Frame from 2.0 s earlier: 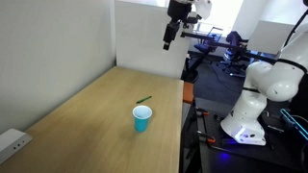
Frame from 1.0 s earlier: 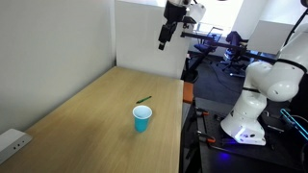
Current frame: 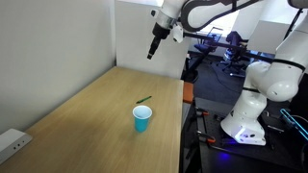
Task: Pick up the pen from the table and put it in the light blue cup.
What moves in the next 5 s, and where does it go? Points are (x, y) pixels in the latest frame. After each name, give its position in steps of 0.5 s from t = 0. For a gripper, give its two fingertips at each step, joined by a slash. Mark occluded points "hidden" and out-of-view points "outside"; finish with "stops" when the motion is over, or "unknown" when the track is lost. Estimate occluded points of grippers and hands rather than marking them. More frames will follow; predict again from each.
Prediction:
gripper: (152, 50)/(149, 58) (145, 55)/(146, 64) (141, 66)/(147, 74) (140, 73)/(147, 80) (138, 78)/(145, 85) (138, 79)/(145, 86) (140, 84)/(147, 90) (141, 88)/(148, 94) (142, 92)/(149, 98) (140, 93)/(148, 98) (137, 94)/(145, 99)

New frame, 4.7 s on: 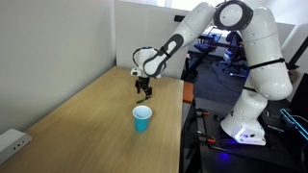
green pen: (144, 99) (144, 99) (144, 99) (143, 99) (141, 97) (139, 93) (136, 90) (132, 89) (130, 90) (131, 92) (131, 93)
gripper: (139, 93)/(147, 99) (138, 95)/(145, 100) (138, 97)/(145, 101) (139, 99)/(142, 101) (139, 99)/(141, 100) (137, 94)/(138, 95) (133, 90)/(135, 91) (129, 90)/(131, 91) (127, 90)/(130, 91) (129, 93)/(131, 94) (130, 94)/(132, 95)

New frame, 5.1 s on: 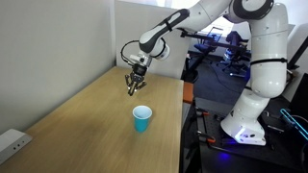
green pen: (131, 93) (134, 92) (137, 92) (142, 91) (147, 90) (149, 92) (149, 94) (148, 96) (148, 97) (147, 99) (146, 102)
gripper: (129, 94)/(132, 94) (130, 94)/(133, 95) (136, 94)/(139, 95) (142, 92)/(144, 93) (146, 91)/(149, 92) (148, 92)/(151, 92) (148, 95)/(152, 95) (148, 98)/(151, 98) (145, 100)/(148, 100) stops

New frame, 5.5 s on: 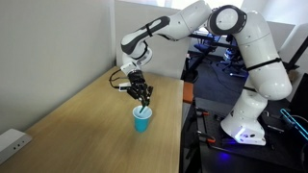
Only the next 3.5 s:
green pen: (145, 105) (145, 107) (145, 107) (144, 108) (143, 110) (144, 112) (145, 115) (146, 117)
gripper: (144, 106)/(147, 105) (144, 108)/(147, 107) (143, 108)/(146, 108) (143, 109)/(146, 108) (141, 109)/(145, 109) (138, 108)/(145, 107) (135, 106)/(145, 106) (133, 100)/(149, 100)

